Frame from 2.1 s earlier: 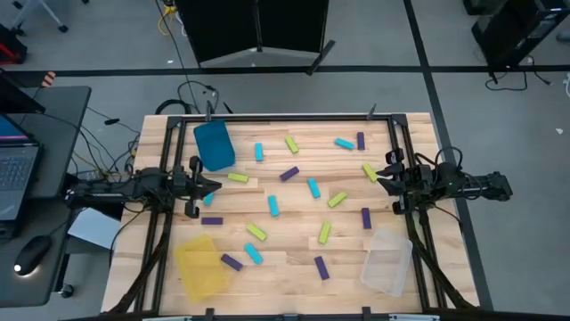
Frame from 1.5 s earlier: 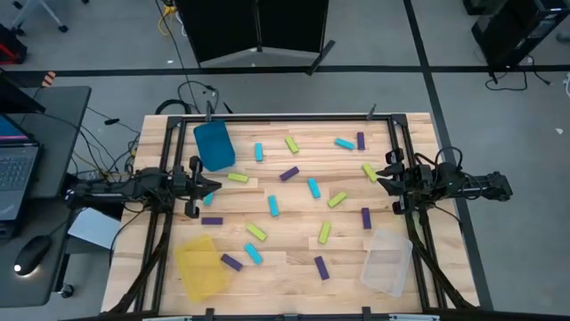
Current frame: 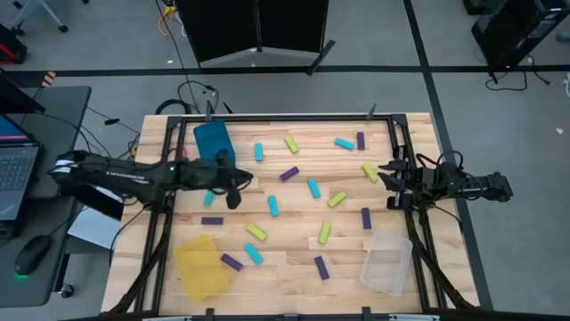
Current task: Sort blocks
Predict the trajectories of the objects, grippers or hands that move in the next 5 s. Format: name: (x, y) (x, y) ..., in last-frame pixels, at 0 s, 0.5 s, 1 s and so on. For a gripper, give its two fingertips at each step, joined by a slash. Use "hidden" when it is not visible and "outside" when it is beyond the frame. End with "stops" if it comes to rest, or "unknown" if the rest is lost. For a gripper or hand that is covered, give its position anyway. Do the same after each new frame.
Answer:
lime green block: (256, 231) (256, 231) (256, 231) hidden hidden hidden hidden hidden hidden (240, 256) hidden
robot's left gripper: (253, 176)/(254, 178) (251, 175)/(253, 182) (251, 178)/(252, 188) (256, 205)/(254, 215) (262, 227)/(258, 238) (261, 229)/(257, 239) (260, 231)/(258, 236) (271, 227)/(269, 233) (267, 227)/(266, 234) (223, 260)/(223, 267) (203, 266)/(204, 272)

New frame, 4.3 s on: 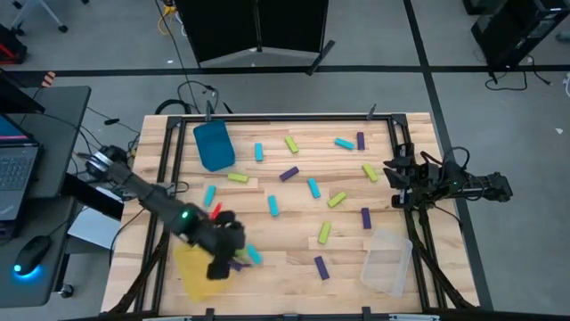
lime green block: (240, 256) hidden hidden (209, 263) stops
cyan block: (344, 144) (344, 144) (344, 144) (344, 144) (344, 144) (344, 144) (344, 144) (344, 144) (344, 144) (344, 144) (326, 137)
robot's left gripper: (237, 249)/(236, 256) (207, 264)/(208, 270) (203, 258)/(209, 273) (221, 249)/(224, 268) (229, 184)/(239, 197) (228, 180)/(239, 192) (228, 178)/(239, 190) stops
robot's right gripper: (384, 168)/(384, 162) (383, 166)/(384, 160) (382, 168)/(383, 162) (369, 165)/(369, 160) (350, 141)/(354, 135) (341, 136)/(346, 128) (338, 144)/(344, 135) (340, 148)/(346, 138) (340, 149)/(344, 143) (340, 148)/(343, 144) (323, 142)/(325, 138)

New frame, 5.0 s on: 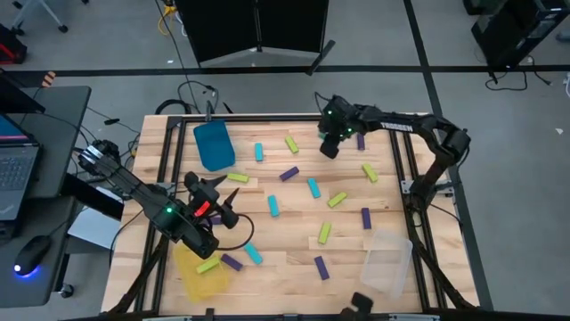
cyan block: (326, 137) (288, 141) (264, 137) (234, 141) (219, 144) stops
robot's left gripper: (227, 175)/(239, 187) (224, 171)/(236, 183) (217, 164)/(230, 176) (211, 158)/(224, 169) (211, 158)/(224, 169) (212, 159)/(224, 170) (212, 159)/(225, 171) (214, 157)/(226, 168) (213, 156)/(226, 167) (213, 156)/(226, 167) (220, 154)/(232, 165)
robot's right gripper: (323, 142)/(325, 138) (284, 144)/(285, 139) (260, 139)/(261, 134) (224, 144)/(225, 139) (214, 145)/(215, 141) (214, 146)/(217, 136) (214, 131)/(215, 122) (216, 125)/(217, 117) (217, 119)/(220, 111) (231, 105)/(233, 94) (289, 102)/(294, 91)

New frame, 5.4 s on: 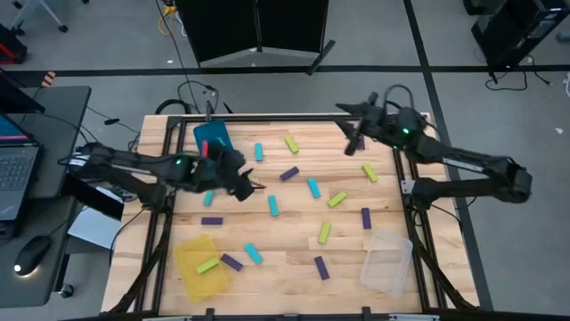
purple block: (289, 174) (289, 174) (289, 174) (289, 174) (289, 174) hidden hidden hidden (343, 188) (373, 220) (386, 238)
robot's left gripper: (244, 155)/(253, 168) (280, 152)/(286, 164) (292, 159)/(298, 171) (291, 160)/(296, 173) (287, 163)/(293, 176) (287, 167)/(293, 179) (291, 171)/(293, 175) (302, 164)/(304, 169) (347, 186)/(348, 192) (377, 219)/(378, 225) (388, 236)/(388, 243)
robot's right gripper: (331, 117)/(337, 105) (347, 135)/(351, 124) (346, 138)/(350, 128) (346, 141)/(350, 130) (350, 139)/(354, 129) (350, 139)/(354, 128) (353, 138)/(357, 127) (354, 138)/(357, 127) (359, 140)/(360, 128) (372, 137)/(371, 125) (372, 137)/(371, 125)

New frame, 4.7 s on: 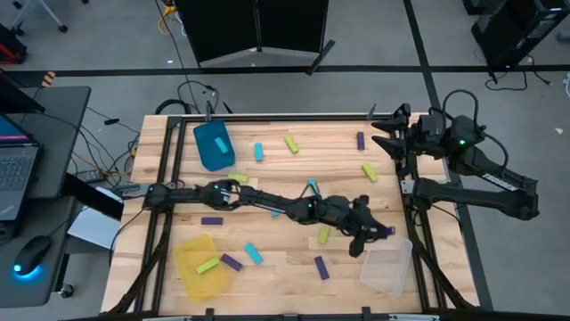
purple block: (386, 233) (387, 242) (384, 245) (383, 247) (379, 251) (378, 258) stops
robot's left gripper: (387, 231)/(387, 238) (389, 239)/(388, 246) (388, 242)/(387, 249) (387, 245)/(386, 252) (388, 245)/(386, 257) (389, 241)/(387, 254) (369, 223)/(369, 229) (355, 224)/(355, 225) (309, 208)/(309, 210) (270, 196)/(270, 197) (265, 196)/(265, 197)
robot's right gripper: (371, 137)/(371, 125) (372, 137)/(371, 124) (373, 135)/(373, 123) (375, 134)/(374, 121) (375, 134)/(374, 121) (372, 135)/(372, 123) (357, 138)/(358, 126) (349, 140)/(351, 128) (349, 125)/(355, 118) (350, 127)/(357, 124) (356, 135)/(364, 133)

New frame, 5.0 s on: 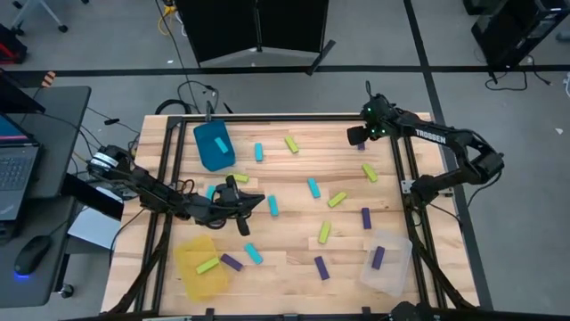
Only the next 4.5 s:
robot's right gripper: (356, 135)/(364, 133) (355, 140)/(367, 138) (356, 144)/(367, 142) (357, 147)/(365, 145) (359, 147)/(364, 146) (359, 147)/(364, 146) (358, 148)/(364, 146) (359, 145)/(364, 144) (361, 142)/(364, 141) (358, 144)/(368, 140)

